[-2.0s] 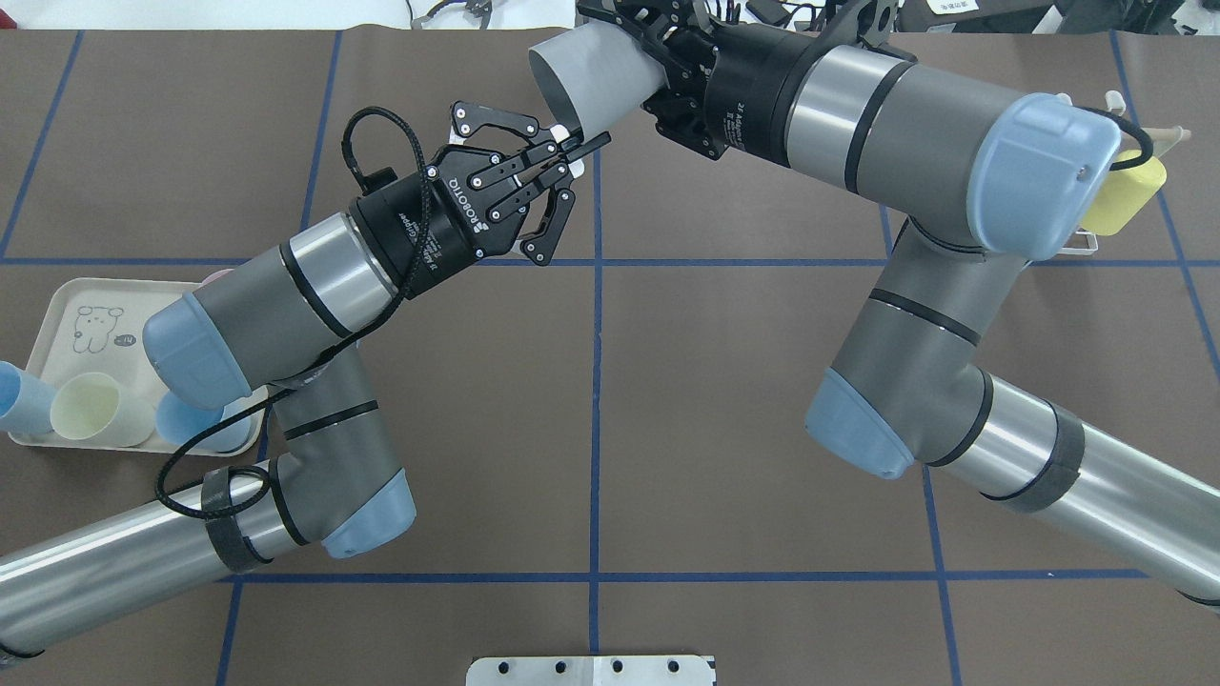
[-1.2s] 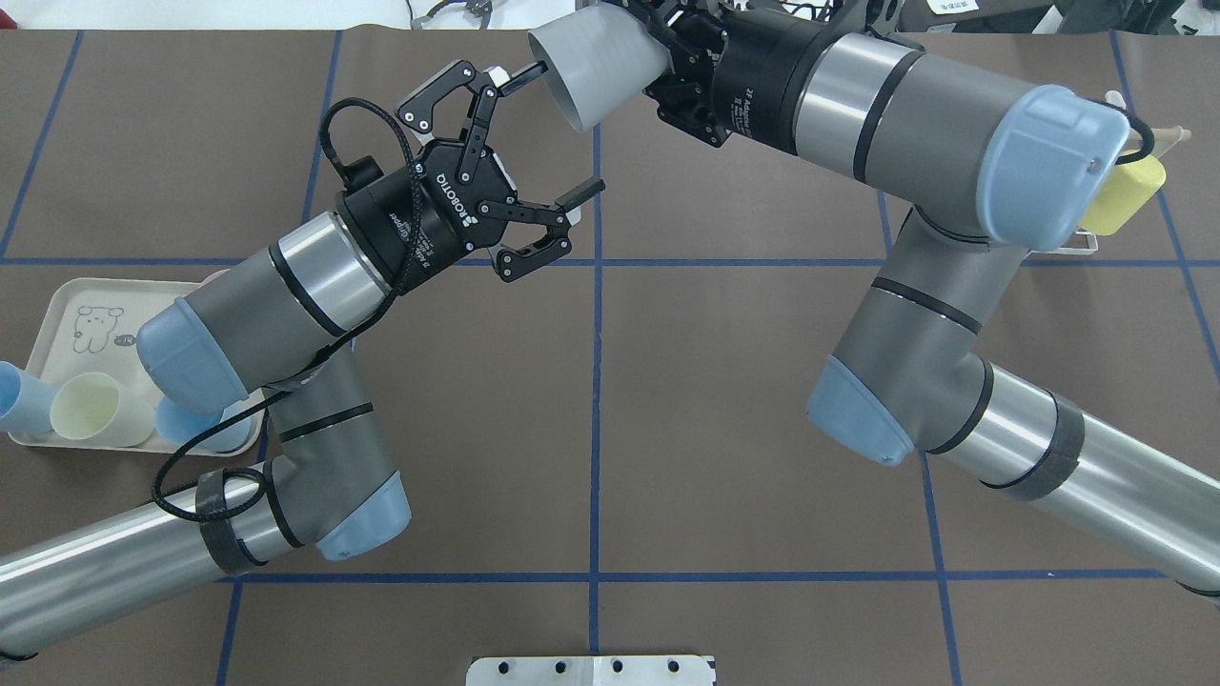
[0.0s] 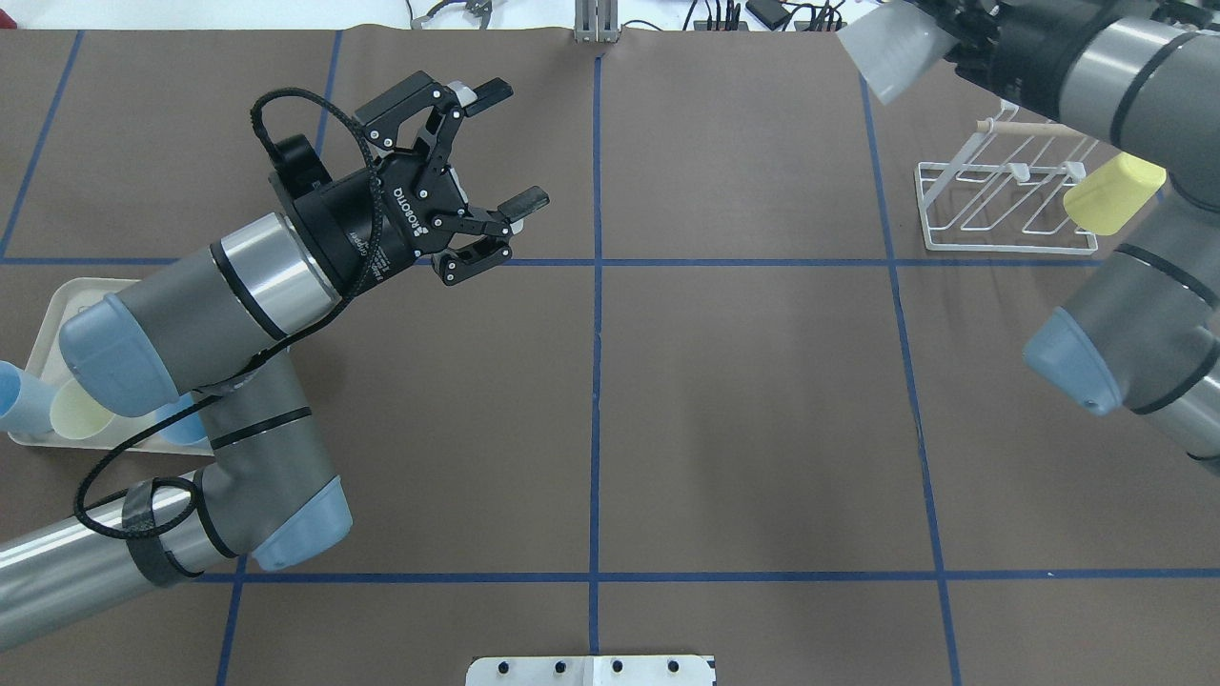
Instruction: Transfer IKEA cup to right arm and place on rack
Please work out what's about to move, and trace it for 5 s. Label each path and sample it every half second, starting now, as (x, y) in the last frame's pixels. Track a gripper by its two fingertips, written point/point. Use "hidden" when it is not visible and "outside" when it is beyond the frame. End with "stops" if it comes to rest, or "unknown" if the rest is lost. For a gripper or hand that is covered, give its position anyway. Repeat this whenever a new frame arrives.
grey cup: (900, 46) (1033, 65) (1121, 81) (1141, 102) (1123, 124) (1115, 132) (1105, 137) (1092, 139) stops
robot's left gripper: (543, 186)/(510, 88) (530, 172)/(530, 76) (469, 169)/(495, 89) (427, 161)/(464, 91) (424, 160)/(461, 91) (420, 163)/(457, 94) stops
robot's right gripper: outside/(912, 26) (1037, 19)/(1078, 42) (1123, 21)/(1181, 34) (1120, 59)/(1184, 65) (1092, 96)/(1155, 100) (1088, 96)/(1151, 100) (1082, 100)/(1145, 104) (1068, 105)/(1130, 108) stops

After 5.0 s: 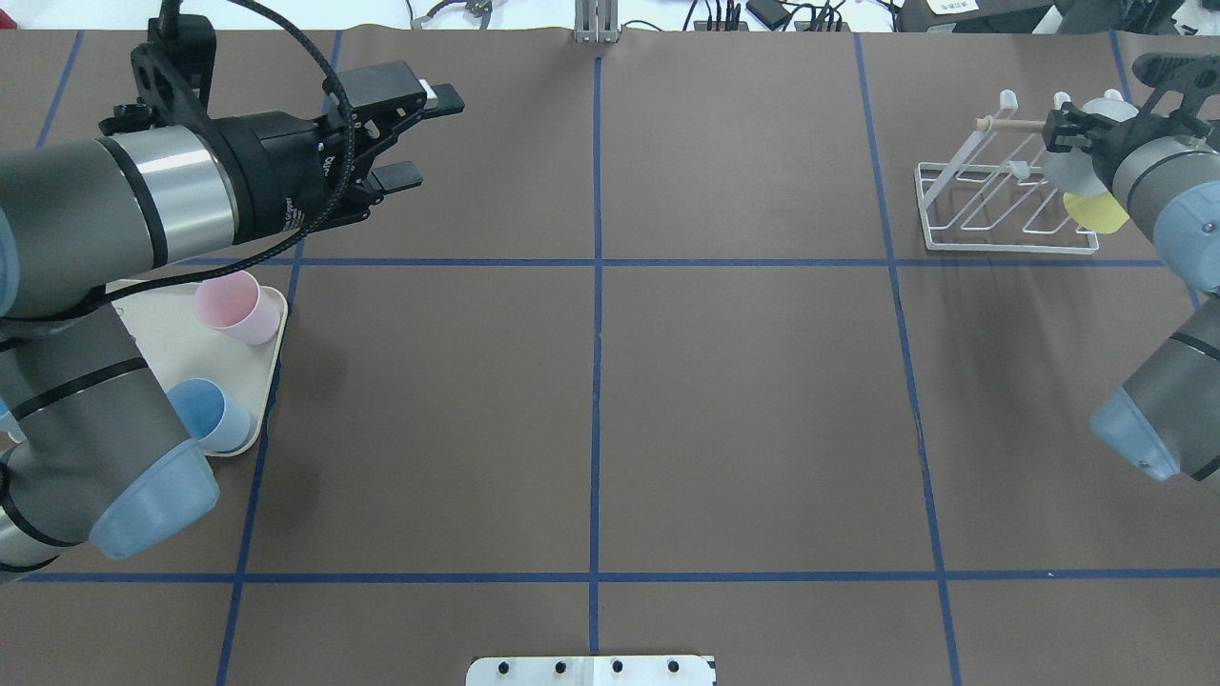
grey cup: (1090, 147) (1085, 154) (1057, 195) stops
pink cup: (238, 305) (238, 305) (238, 305) (238, 305) (238, 305) (238, 305) (238, 305) (238, 305) (238, 305) (238, 305) (204, 271)
robot's left gripper: (417, 168)/(455, 101) (418, 169)/(455, 102) (415, 170)/(453, 103) (347, 184)/(401, 143) (240, 233)/(307, 219) (161, 241)/(237, 252) (149, 255)/(221, 276) (162, 260)/(228, 282) (175, 271)/(229, 290) (195, 290)/(239, 307) (209, 294)/(212, 295)
robot's right gripper: (1067, 111)/(1126, 114) (1060, 114)/(1128, 118) (1053, 112)/(1136, 116) (1035, 104)/(1118, 108) (1010, 112)/(1092, 117) (933, 109)/(1003, 129) (856, 60)/(919, 106) (838, 43)/(892, 96) (833, 37)/(885, 92) stops

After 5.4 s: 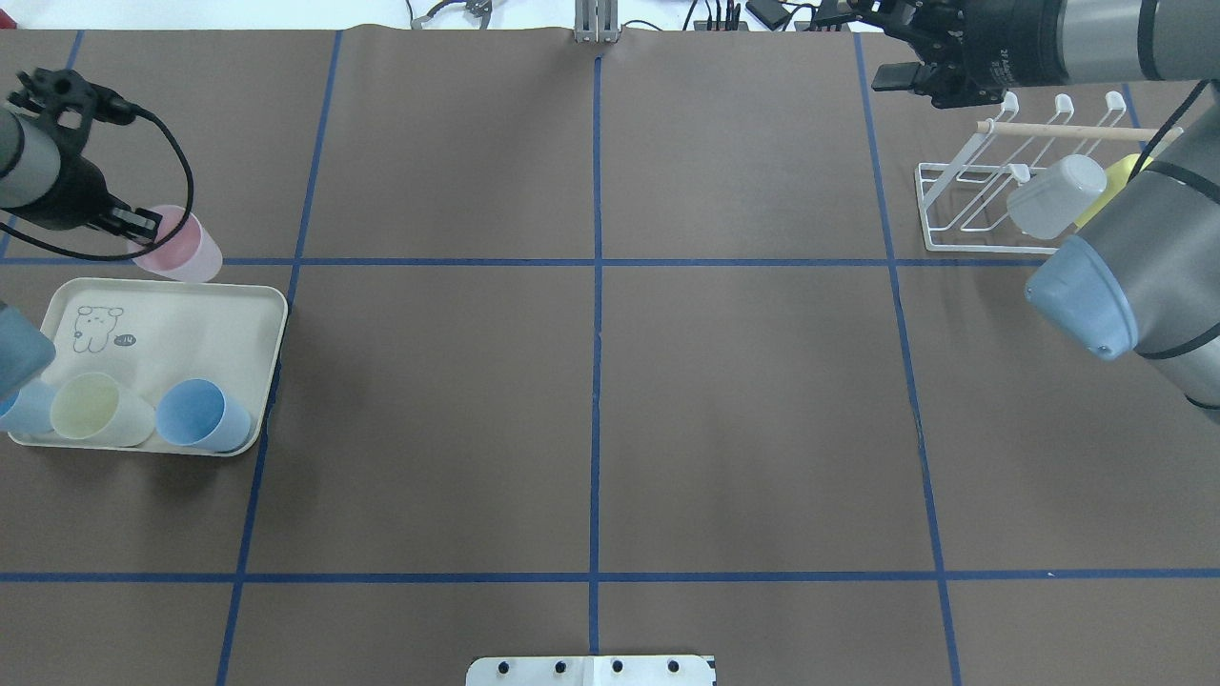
pink cup: (177, 244) (187, 154) (294, 110) (356, 76) (406, 54) (455, 36) (521, 36) (577, 51) (605, 61) (629, 69) (650, 77)
robot's left gripper: (149, 237)/(151, 238) (143, 156)/(145, 155) (266, 129)/(268, 128) (344, 109)/(345, 107) (394, 94)/(393, 91) (466, 73)/(465, 70) (531, 92)/(529, 89) (584, 100)/(582, 97) (608, 114)/(607, 111) (633, 119)/(632, 116) (658, 124)/(657, 121)
robot's right gripper: (821, 18)/(873, 78) (813, 1)/(860, 71) outside/(840, 63) outside/(780, 70) outside/(721, 72) outside/(681, 90) (661, 10)/(674, 99) (655, 19)/(668, 107) stops

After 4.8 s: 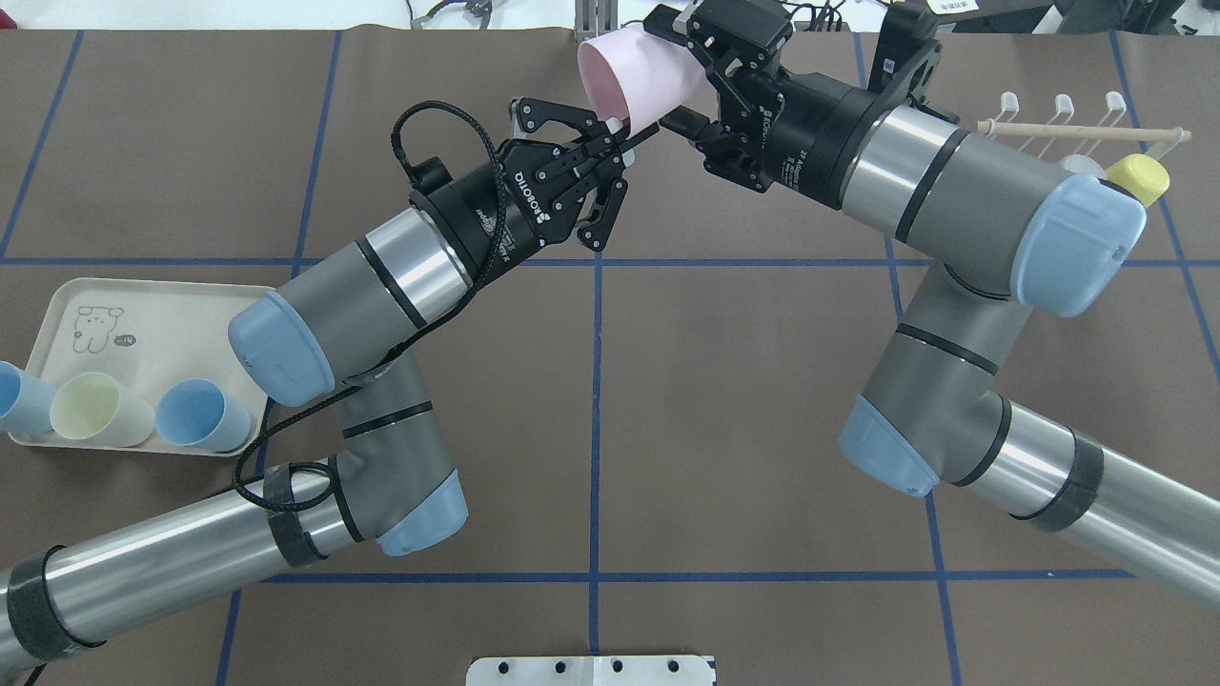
pink cup: (646, 74) (656, 80) (654, 80) (654, 79) (674, 62) (694, 46) (734, 35) (860, 53) (979, 69) (1064, 87) (1072, 110)
robot's left gripper: (651, 120)/(650, 117) (660, 127)/(659, 124) (658, 127)/(657, 124) (657, 129)/(656, 126) (658, 130)/(657, 126) (663, 170)/(634, 93) (647, 180)/(610, 83) (620, 185)/(598, 95) (588, 191)/(593, 111) (496, 214)/(521, 148) (475, 225)/(502, 162)
robot's right gripper: (652, 22)/(665, 109) (652, 23)/(665, 109) (653, 23)/(666, 105) (653, 22)/(665, 99) (649, 22)/(659, 87) (653, 12)/(663, 78) outside/(737, 35) outside/(878, 41) (980, 31)/(1024, 52) (1048, 56)/(1103, 67) (1047, 87)/(1104, 95)

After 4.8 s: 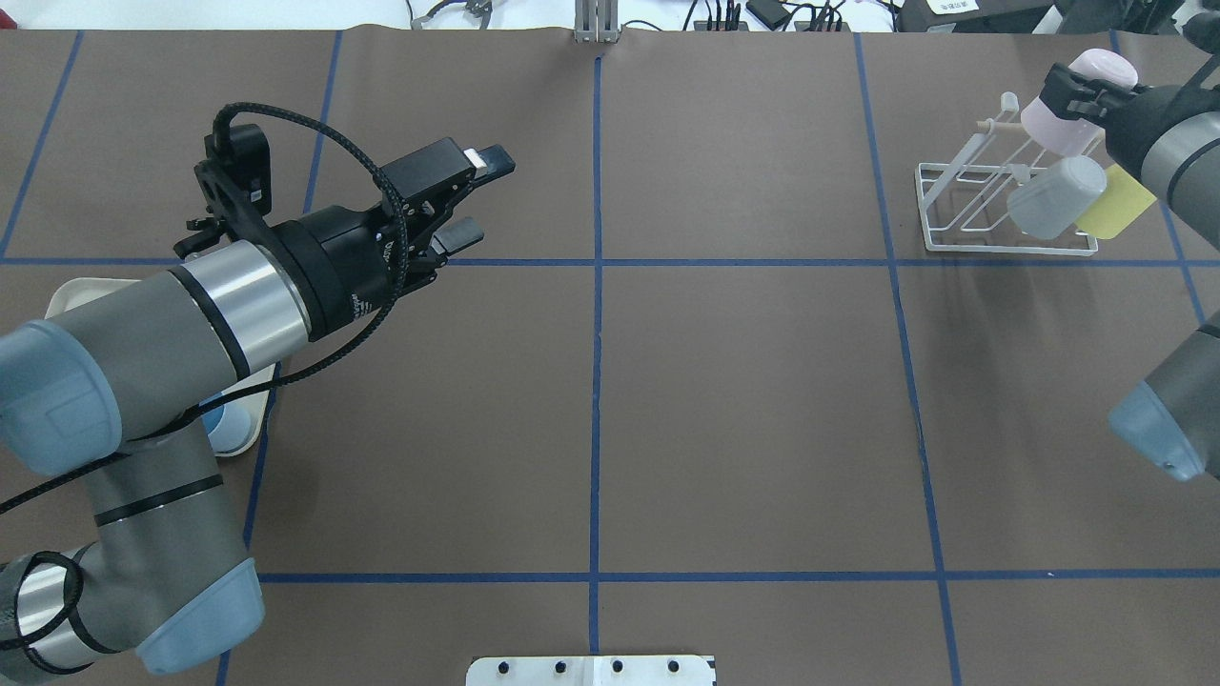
pink cup: (1077, 103) (1065, 121) (1053, 140) (1041, 158) (1024, 172) (1008, 187) (999, 194) stops
robot's left gripper: (478, 222)/(505, 159) (467, 228)/(494, 166) (458, 233)/(484, 172) (453, 237)/(479, 177) (452, 239)/(479, 179) (452, 239)/(479, 180) (428, 232)/(459, 176) (291, 199)/(338, 164) (91, 213)/(157, 214) outside/(35, 297) outside
robot's right gripper: (1054, 73)/(1110, 83) (1036, 106)/(1093, 111) (1025, 125)/(1084, 126) (1014, 135)/(1073, 134) (1002, 135)/(1061, 133) (996, 139)/(1073, 136) (976, 136)/(1056, 132) (941, 142)/(1021, 137) (880, 136)/(951, 145) (831, 141)/(896, 165) (809, 157)/(872, 181)

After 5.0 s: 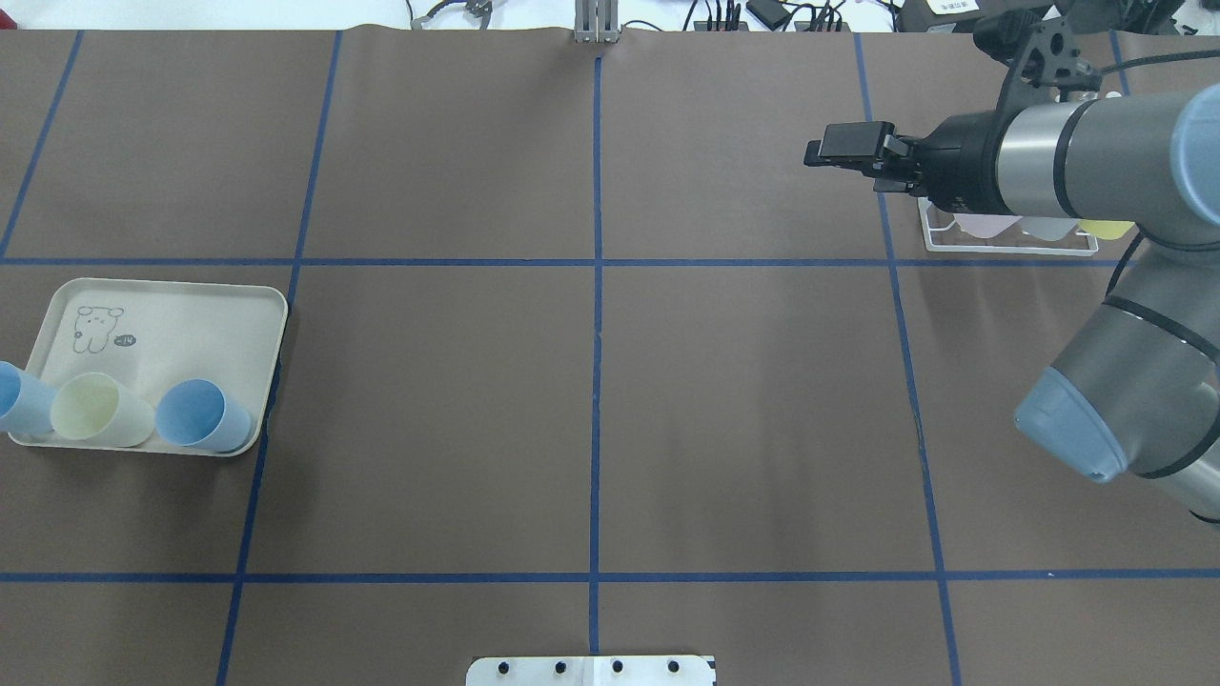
light blue cup: (15, 400) (15, 400) (15, 400) (15, 400) (15, 400) (15, 400) (15, 400) (13, 395) (4, 284) (32, 157) (95, 74)
robot's left gripper: outside outside outside outside outside outside outside outside outside outside (91, 86)/(93, 85)
robot's right gripper: (811, 156)/(874, 180) (800, 165)/(863, 189) (798, 168)/(862, 191) (798, 169)/(861, 192) (798, 170)/(862, 193) (798, 170)/(862, 193) (799, 169)/(862, 192) (798, 169)/(861, 192) (798, 168)/(861, 191) (797, 165)/(860, 188) (790, 148)/(849, 182)

